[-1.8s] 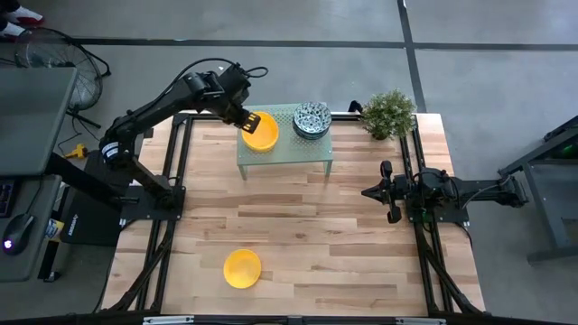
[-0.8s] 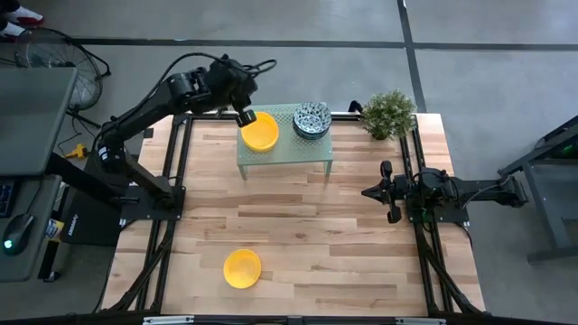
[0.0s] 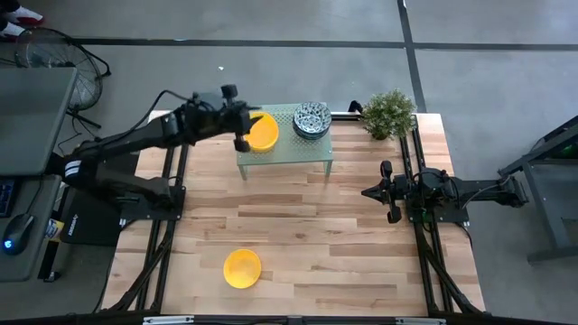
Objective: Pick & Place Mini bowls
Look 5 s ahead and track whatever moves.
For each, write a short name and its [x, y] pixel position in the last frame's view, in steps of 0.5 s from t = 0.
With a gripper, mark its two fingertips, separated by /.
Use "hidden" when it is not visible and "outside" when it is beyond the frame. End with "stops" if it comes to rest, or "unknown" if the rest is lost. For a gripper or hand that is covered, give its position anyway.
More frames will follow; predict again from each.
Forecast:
robot's left gripper: [262, 107]/[263, 115] [252, 116]/[253, 123] [252, 117]/[253, 124] [255, 112]/[257, 118] [255, 120]/[257, 127] [257, 151]/[257, 157] [242, 188]/[242, 195] [230, 224]/[230, 230] [236, 244]/[238, 250] stops

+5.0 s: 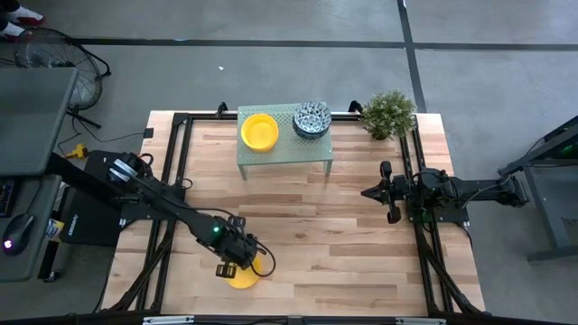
yellow mini bowl: [242, 268] [242, 270] [244, 274] [250, 250] [254, 222] [252, 177] [256, 136] [261, 125] [260, 128] stops
robot's left gripper: [239, 247]/[237, 253] [236, 251]/[235, 257] [238, 256]/[238, 257] [249, 240]/[249, 240] [254, 207]/[254, 207] [247, 163]/[247, 163] [248, 120]/[248, 120] [249, 111]/[249, 111] [247, 117]/[247, 117] [248, 119]/[248, 119] [249, 118]/[253, 122]

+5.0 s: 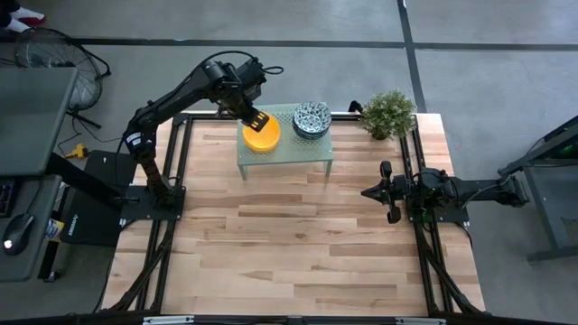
robot's left gripper: [249, 118]/[253, 122] [249, 118]/[254, 122] [256, 115]/[260, 120] [254, 115]/[262, 123] [246, 100]/[252, 110] [269, 99]/[270, 105] [287, 109]/[287, 114] [281, 115]/[282, 120] [280, 116]/[280, 122] [266, 121]/[267, 127] [263, 125]/[264, 130]

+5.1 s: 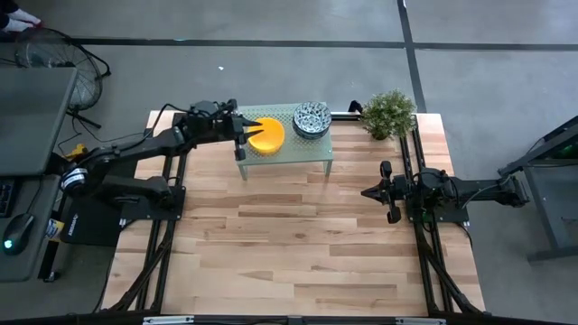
robot's left gripper: [264, 124]/[265, 129] [262, 126]/[263, 132] [256, 128]/[257, 133] [258, 154]/[258, 159] [258, 163]/[259, 168] [244, 167]/[245, 172] [230, 168]/[231, 173] [225, 174]/[226, 179] [229, 183]/[229, 188] stops

